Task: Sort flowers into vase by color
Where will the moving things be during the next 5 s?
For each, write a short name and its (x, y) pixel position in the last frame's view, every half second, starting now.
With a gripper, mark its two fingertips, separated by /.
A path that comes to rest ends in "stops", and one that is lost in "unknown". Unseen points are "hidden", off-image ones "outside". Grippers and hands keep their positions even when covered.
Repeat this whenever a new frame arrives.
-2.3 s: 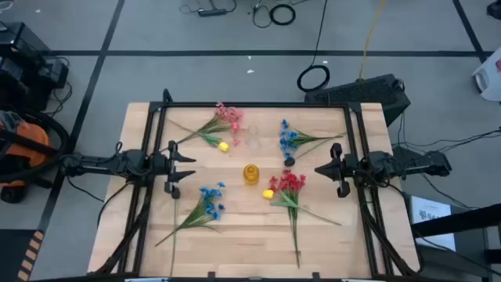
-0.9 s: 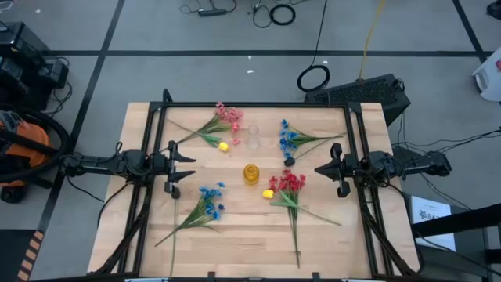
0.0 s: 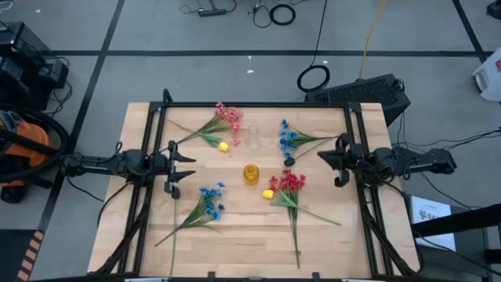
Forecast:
yellow tulip: (294, 205) (294, 205) (294, 205) (294, 205) (294, 205) (294, 206) (290, 201) (293, 166) (275, 143) (255, 138) (246, 136)
robot's right gripper: (317, 153)/(317, 153) (311, 150)/(311, 150) (303, 179)/(303, 179) (302, 203)/(305, 197) (307, 212)/(309, 204) (304, 212)/(305, 211) (298, 209)/(298, 209) (301, 170)/(301, 170) (271, 156)/(271, 156) (247, 152)/(247, 152) (244, 149)/(244, 149)

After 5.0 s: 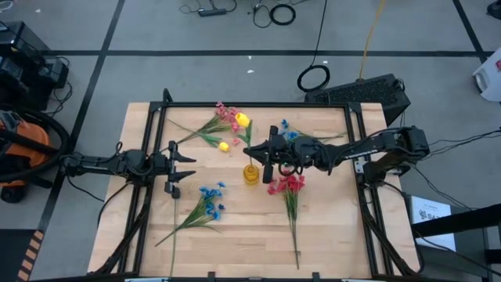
yellow tulip: (246, 136) (244, 142) (242, 148) (239, 155) (237, 160) stops
robot's left gripper: (196, 162)/(196, 172) (196, 162)/(196, 172) (196, 162)/(196, 172) (196, 162)/(196, 172) (196, 162)/(196, 172) (196, 162)/(196, 172) (196, 161)/(195, 171) (192, 150)/(191, 156) (193, 158)/(198, 162) (182, 183)/(191, 184) (171, 197)/(180, 199)
robot's right gripper: (244, 149)/(244, 149) (247, 153)/(247, 153) (246, 158)/(246, 157) (244, 164)/(245, 162) (248, 165)/(250, 159) (275, 151)/(277, 147) (308, 178)/(308, 178) (313, 181)/(313, 181) (312, 176)/(312, 176) stops

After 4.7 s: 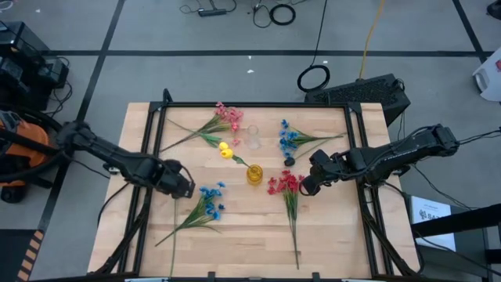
black tulip: (175, 223) (175, 223) (175, 221) (177, 217) (201, 139) (224, 94) (230, 87) (242, 99) (247, 110) (258, 114) (261, 113)
robot's left gripper: (175, 189)/(184, 192) (171, 201)/(180, 203) (170, 207)/(178, 208) (184, 196)/(185, 196) (203, 126)/(203, 126) (225, 88)/(225, 88) (229, 79)/(229, 80) (242, 92)/(242, 92) (250, 104)/(250, 105) (250, 102)/(250, 108) (231, 98)/(232, 103)
robot's right gripper: (312, 176)/(312, 176) (311, 176)/(311, 176) (311, 176)/(311, 176) (310, 176)/(310, 176) (308, 173)/(308, 173) (303, 169)/(303, 169) (302, 168)/(302, 168) (301, 170)/(301, 170) (299, 170)/(299, 170) (299, 169)/(299, 169) (296, 160)/(296, 160)

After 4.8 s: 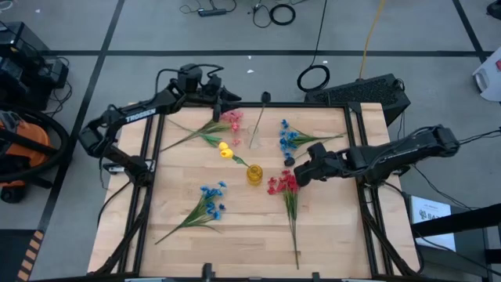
black tulip: (309, 150) (309, 150) (309, 150) (309, 150) (309, 150) (309, 150) (307, 142) (298, 116) (272, 103) (261, 100) (257, 104)
robot's left gripper: (240, 99)/(240, 105) (220, 102)/(222, 107) (217, 107)/(219, 111) (214, 106)/(218, 109) (213, 105)/(218, 108) (218, 111)/(222, 114) (220, 114)/(224, 117) (218, 114)/(222, 117) (218, 114)/(222, 118) (206, 122)/(210, 127) (206, 122)/(210, 127)
robot's right gripper: (299, 167)/(299, 167) (293, 148)/(293, 148) (307, 137)/(307, 137) (311, 149)/(311, 149) (308, 154)/(307, 150) (307, 154)/(306, 151) (308, 154)/(308, 153) (295, 119)/(295, 119) (267, 104)/(267, 104) (257, 100)/(257, 100) (257, 100)/(257, 100)

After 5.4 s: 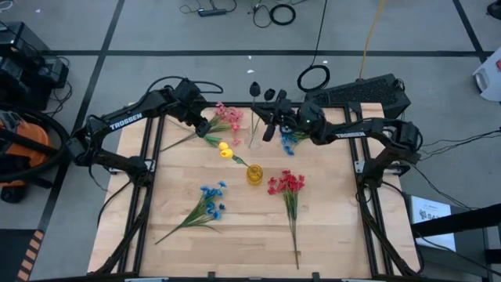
black tulip: (254, 107) (253, 114) (258, 122) (262, 126) (263, 126) (264, 127) (264, 128) stops
pink flower bunch: (214, 125) (214, 125) (214, 125) (214, 124) (214, 124) (214, 124) (216, 129) (214, 133) (202, 116) (198, 108) (194, 99)
yellow tulip: (205, 137) (205, 137) (205, 137) (205, 137) (205, 137) (206, 138) (208, 142) (211, 150) (212, 153) (219, 161) (218, 162)
robot's left gripper: (206, 122)/(210, 127) (207, 119)/(211, 124) (208, 117)/(212, 122) (193, 126)/(197, 132) (185, 132)/(189, 137) (184, 137)/(187, 143) (186, 151)/(186, 151) (189, 158)/(189, 158) (187, 149)/(187, 149) (183, 146)/(183, 146) (170, 134)/(170, 134)
robot's right gripper: (252, 106)/(252, 106) (250, 115)/(251, 113) (255, 117)/(257, 112) (266, 116)/(268, 111) (269, 117)/(271, 112) (269, 118)/(271, 113) (272, 128)/(273, 123) (283, 132)/(285, 127) (284, 133)/(286, 127) (285, 131)/(286, 126) (286, 125)/(289, 121)

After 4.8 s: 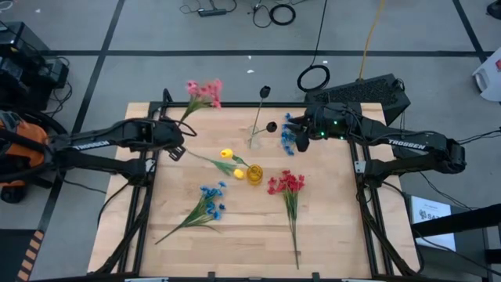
pink flower bunch: (195, 107) (191, 85) (187, 74) (212, 88) (236, 102) (236, 101) (237, 92) (257, 110) (257, 116) (260, 120) (257, 125)
robot's left gripper: (171, 136)/(171, 136) (183, 124)/(183, 124) (198, 116)/(198, 116) (230, 122)/(230, 122) (254, 141)/(254, 141) (252, 141)/(252, 141) (248, 122)/(248, 122) (255, 138)/(255, 138) (259, 149)/(259, 149) (258, 152)/(258, 152) (256, 153)/(256, 154)
robot's right gripper: (286, 125)/(289, 121) (289, 134)/(292, 131) (288, 152)/(290, 148) (295, 160)/(295, 159) stops

